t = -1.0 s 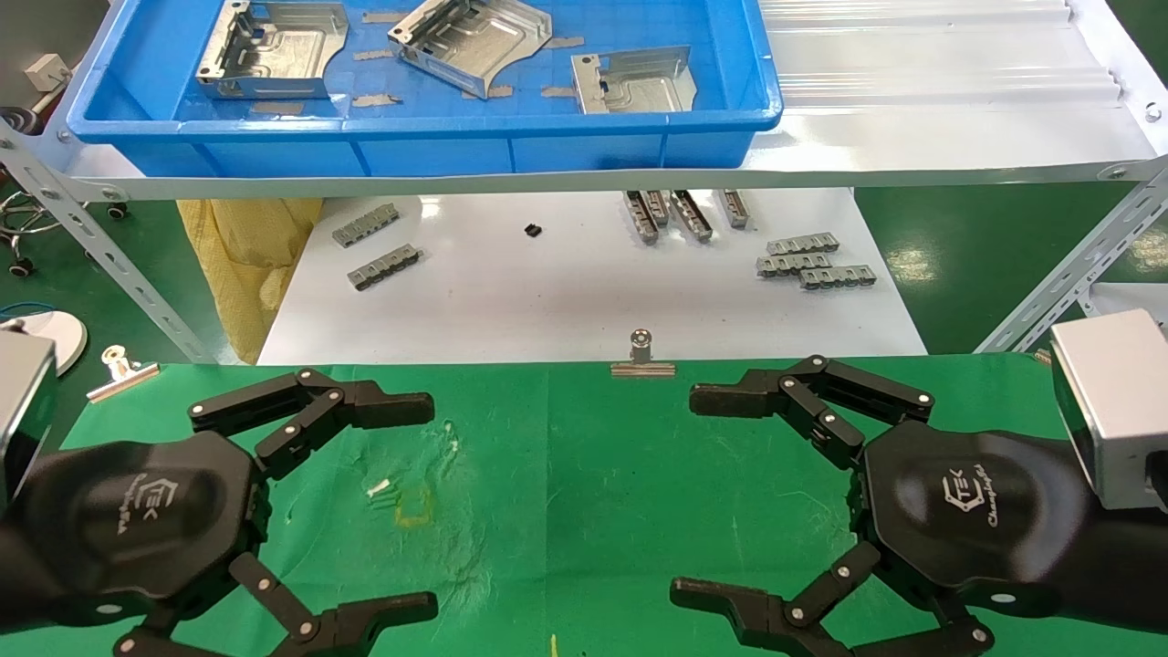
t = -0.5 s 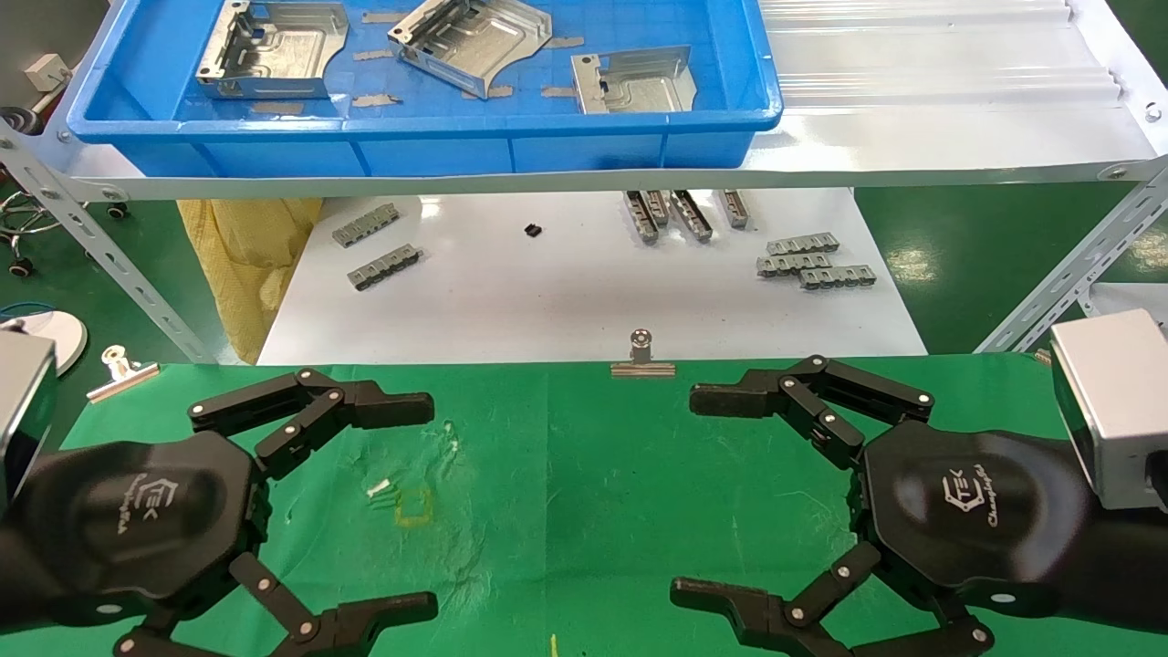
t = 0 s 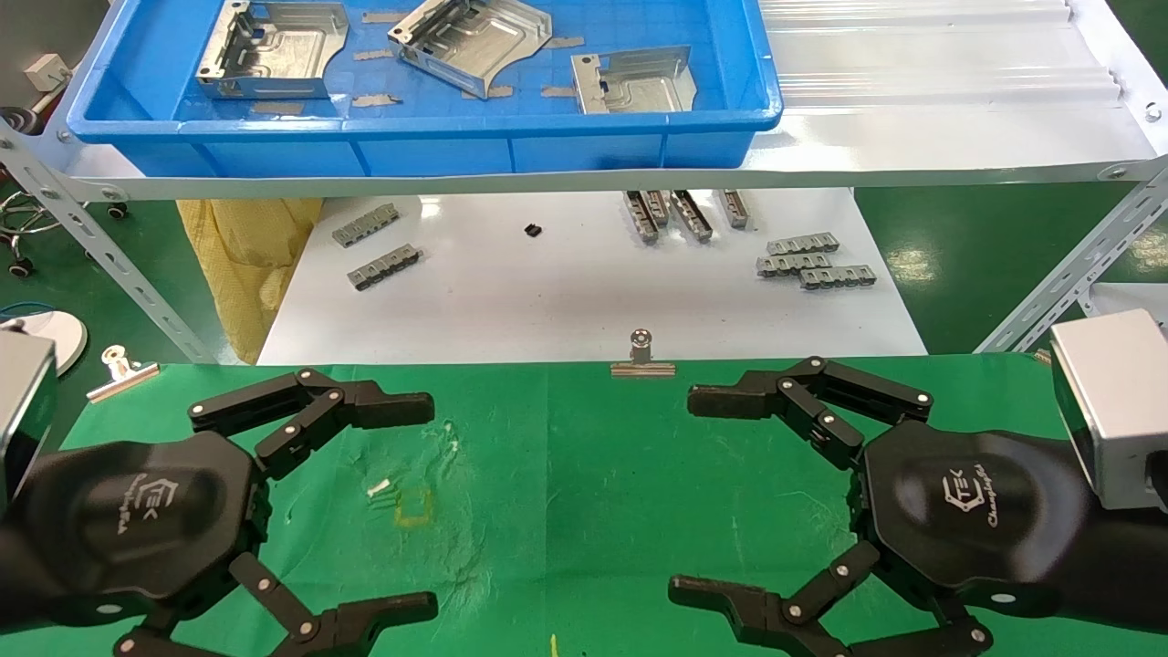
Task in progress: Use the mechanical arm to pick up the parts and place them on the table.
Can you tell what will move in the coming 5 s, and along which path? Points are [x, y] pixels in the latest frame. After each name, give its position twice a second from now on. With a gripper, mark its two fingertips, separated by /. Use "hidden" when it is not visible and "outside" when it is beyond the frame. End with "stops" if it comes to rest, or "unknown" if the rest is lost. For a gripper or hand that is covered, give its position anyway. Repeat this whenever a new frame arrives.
silver sheet-metal bracket: [469, 40] [469, 40] [469, 40] [469, 40] [469, 40] [469, 40] [469, 40] [468, 32] [465, 10] [454, 109] [438, 288]
robot's left gripper: [392, 618]/[399, 453] [392, 618]/[399, 453] [392, 618]/[399, 454] [410, 463]/[398, 328] [477, 89]/[424, 26] [472, 35]/outside [454, 45]/[393, 10] [451, 37]/[410, 11] outside outside [443, 174]/[439, 161]
robot's right gripper: [624, 597]/[637, 416] [613, 576]/[625, 429] [599, 532]/[607, 460] [597, 503]/[599, 486] [598, 499]/[599, 490] [598, 499]/[599, 490] [597, 505]/[600, 484] [600, 535]/[607, 458] [614, 578]/[626, 427] [625, 597]/[637, 415] [625, 599]/[639, 415]

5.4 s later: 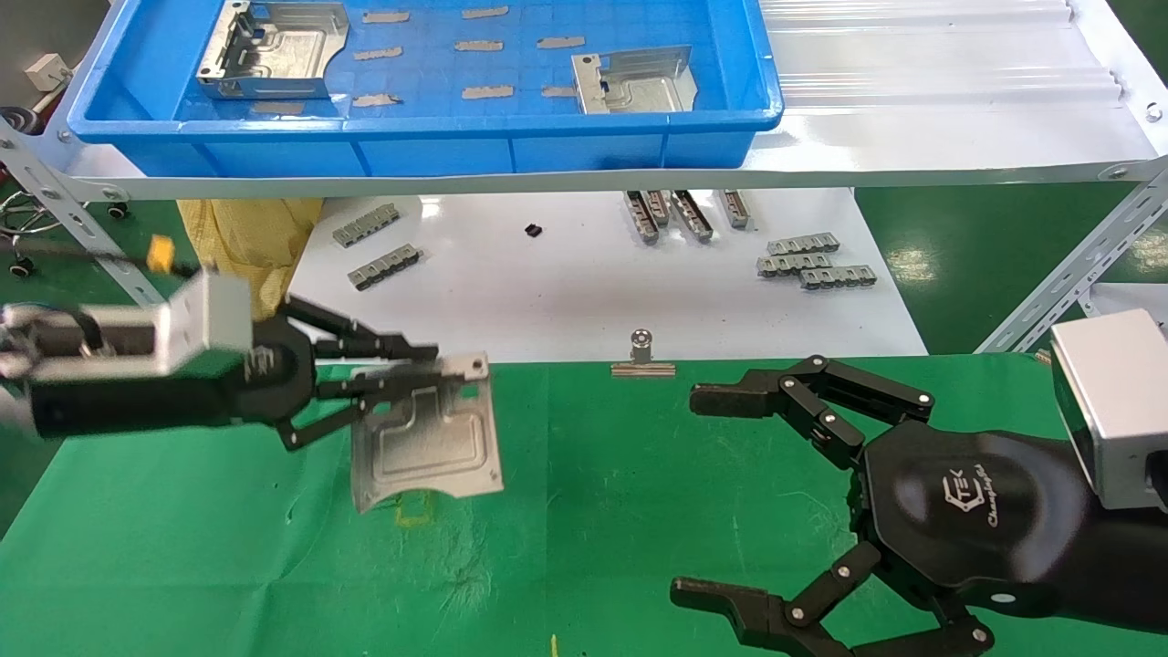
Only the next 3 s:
silver sheet-metal bracket: [425, 431] [420, 507] [422, 522] stops
robot's left gripper: [423, 380]/[422, 368] [423, 467]/[423, 455] [426, 467]/[426, 452] [435, 441]/[429, 403] [431, 449]/[418, 381] [420, 445]/[403, 359] [410, 457]/[394, 358]

